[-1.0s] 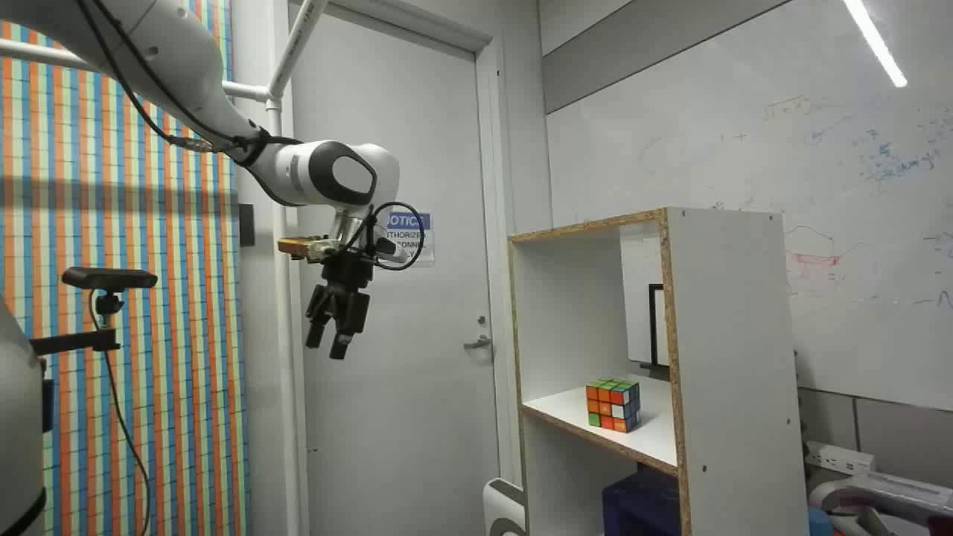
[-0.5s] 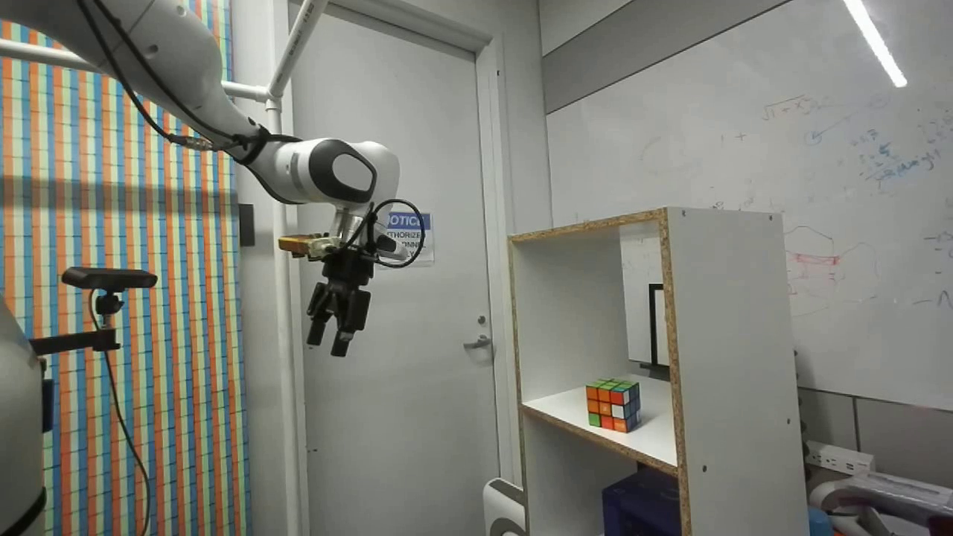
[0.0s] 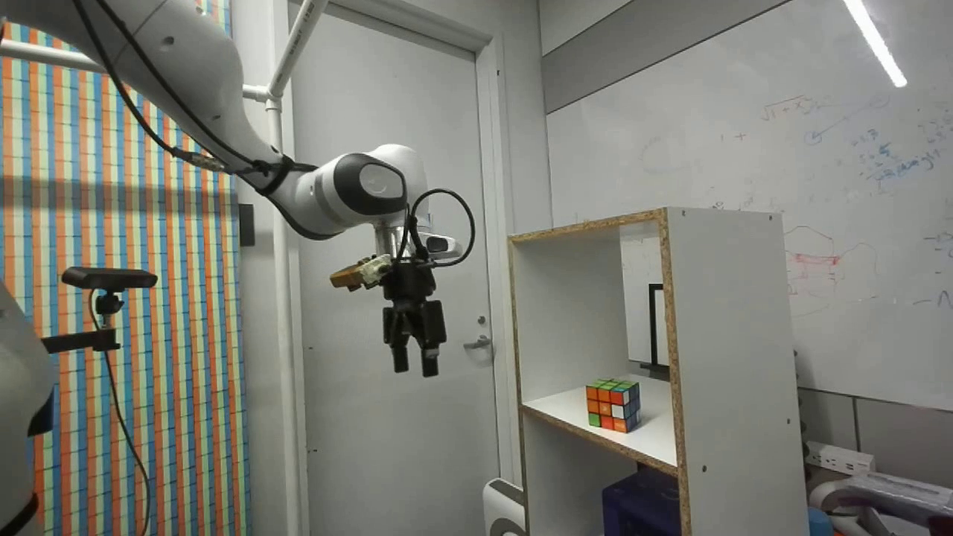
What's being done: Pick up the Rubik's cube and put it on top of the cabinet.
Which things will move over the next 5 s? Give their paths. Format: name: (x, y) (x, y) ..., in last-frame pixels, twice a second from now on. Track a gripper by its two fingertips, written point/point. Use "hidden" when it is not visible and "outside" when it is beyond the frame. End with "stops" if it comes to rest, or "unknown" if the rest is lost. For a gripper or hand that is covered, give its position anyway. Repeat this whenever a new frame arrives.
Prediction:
Rubik's cube: (612, 405) (612, 405) (612, 405) (612, 405) (611, 404) (595, 401) (531, 397) (494, 319) (481, 200) (537, 170) (604, 178)
gripper: (434, 375)/(407, 372) (538, 394)/(508, 384) (596, 403)/(563, 387) (624, 390)/(590, 379) (626, 422)/(596, 409) (608, 422)/(585, 411) (534, 422)/(518, 409) (494, 347)/(483, 336) (477, 219)/(471, 216) (540, 149)/(535, 152) (610, 196)/(602, 197)

